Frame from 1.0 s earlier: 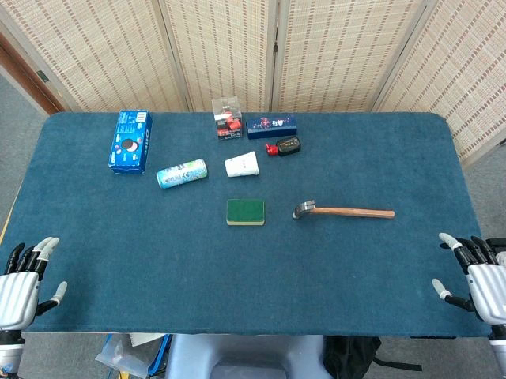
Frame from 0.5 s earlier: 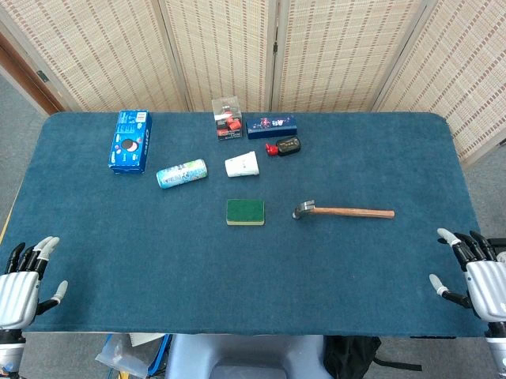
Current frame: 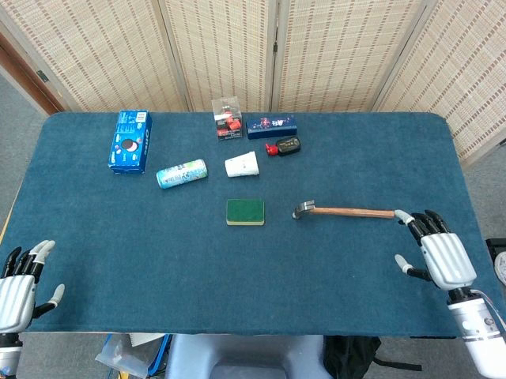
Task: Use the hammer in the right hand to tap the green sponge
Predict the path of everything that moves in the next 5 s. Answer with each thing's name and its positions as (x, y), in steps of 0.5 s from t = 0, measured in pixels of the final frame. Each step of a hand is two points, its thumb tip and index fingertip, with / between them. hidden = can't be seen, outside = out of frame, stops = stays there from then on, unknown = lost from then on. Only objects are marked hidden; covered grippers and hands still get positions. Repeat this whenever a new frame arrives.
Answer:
left robot hand: (62, 286)/(54, 242) (58, 288)/(49, 245) (58, 289)/(49, 246) (58, 289)/(50, 246) (57, 290)/(48, 247) (56, 291)/(46, 248) (55, 292)/(45, 249) (54, 293)/(44, 250) (51, 295)/(40, 252) stops
right robot hand: (397, 256)/(396, 212) (357, 233)/(351, 203) (339, 222)/(332, 197) (331, 221)/(324, 198) (326, 219)/(319, 200) (324, 217)/(318, 202) (325, 216)/(319, 203) (325, 215)/(320, 204) (325, 213)/(321, 203) (323, 211)/(319, 201) (315, 212)/(311, 201)

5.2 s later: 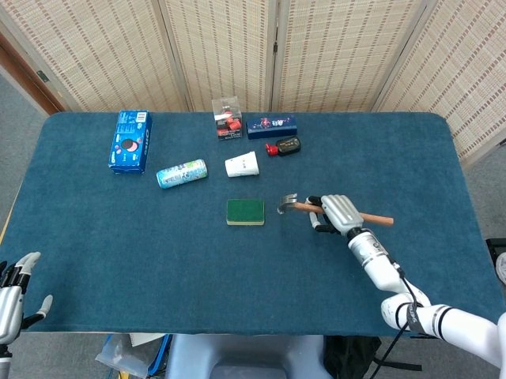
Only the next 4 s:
claw hammer with wooden handle: (334, 212) (306, 209) (297, 207) (298, 205) (301, 206) (304, 205) (330, 202) (337, 210) (327, 220)
right robot hand: (311, 213)/(308, 202) (285, 211)/(280, 201) (275, 210)/(270, 199) (276, 208)/(271, 198) (279, 209)/(274, 198) (283, 207)/(278, 197) (310, 202)/(306, 192) (327, 207)/(326, 183) (332, 212)/(334, 168)

